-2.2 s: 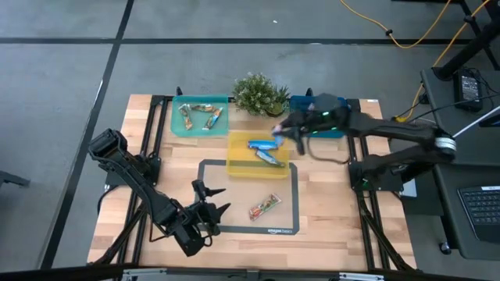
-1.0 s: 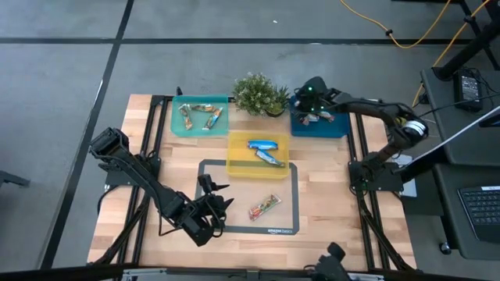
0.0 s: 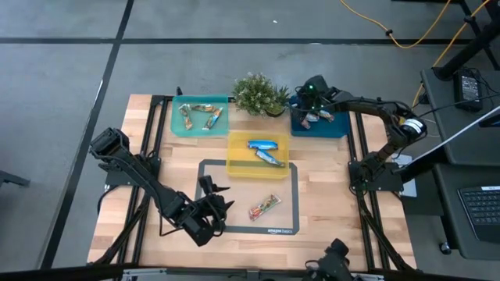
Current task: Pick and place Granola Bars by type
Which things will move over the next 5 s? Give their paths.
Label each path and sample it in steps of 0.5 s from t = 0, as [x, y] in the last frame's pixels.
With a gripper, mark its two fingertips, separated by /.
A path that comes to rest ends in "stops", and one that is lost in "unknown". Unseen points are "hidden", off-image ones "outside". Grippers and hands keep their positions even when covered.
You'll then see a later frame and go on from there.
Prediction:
red and clear wrapped granola bar: [265, 207] [265, 207] [265, 207] [265, 207] [266, 207] [267, 208] [269, 208] [267, 199] [258, 176] [257, 171] [258, 169]
robot's left gripper: [231, 187]/[234, 200] [244, 197]/[246, 210] [252, 203]/[252, 215] [256, 203]/[256, 217] [258, 206]/[257, 222] [259, 204]/[258, 216] [258, 207]/[258, 212] [260, 208]/[259, 211] [248, 180]/[249, 183] [247, 174]/[248, 176] [248, 176]/[249, 178]
robot's right gripper: [295, 108]/[301, 102] [297, 102]/[304, 93] [295, 124]/[300, 116] [298, 130]/[302, 120] [298, 136]/[302, 125] [296, 139]/[299, 128] [296, 139]/[299, 129] [294, 143]/[296, 132] [283, 162]/[281, 147] [273, 175]/[266, 154] [260, 180]/[252, 160]

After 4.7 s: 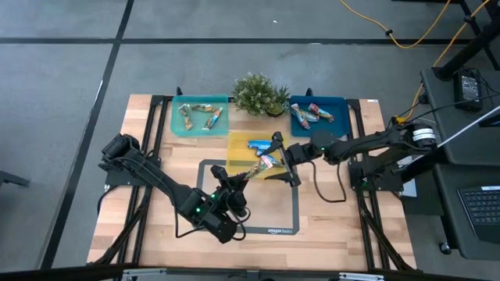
red and clear wrapped granola bar: [257, 169] [259, 170] [259, 173] [259, 177] [265, 152] [304, 123] [314, 116] [307, 119] [303, 119] stops
robot's left gripper: [247, 173]/[248, 176] [248, 175]/[249, 178] [248, 176]/[249, 178] [250, 185]/[251, 190] [243, 195]/[245, 210] [239, 190]/[243, 204] [240, 188]/[244, 201] [240, 187]/[244, 201] [240, 187]/[244, 201] [235, 181]/[240, 192] [225, 151]/[225, 151]
robot's right gripper: [265, 178]/[258, 157] [262, 182]/[252, 163] [260, 179]/[256, 170] [258, 176]/[257, 173] [262, 156]/[261, 153] [308, 119]/[309, 116] [322, 109]/[324, 107] [312, 110]/[314, 108] [313, 105]/[324, 96] [310, 126]/[312, 114] [310, 150]/[310, 147]

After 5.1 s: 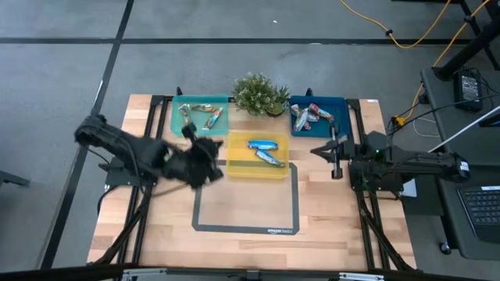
robot's left gripper: [223, 143]/[223, 143] [218, 133]/[218, 133] [205, 138]/[205, 138] [198, 134]/[198, 134] [199, 147]/[199, 147] [199, 154]/[199, 155] stops
robot's right gripper: [310, 151]/[310, 150] [311, 154]/[311, 154] [309, 165]/[309, 164] [307, 163]/[307, 163] [307, 164]/[307, 163] [306, 163]/[306, 163] [307, 165]/[307, 165] [322, 159]/[322, 159] [316, 172]/[316, 171] [314, 163]/[314, 163] [313, 163]/[313, 162]

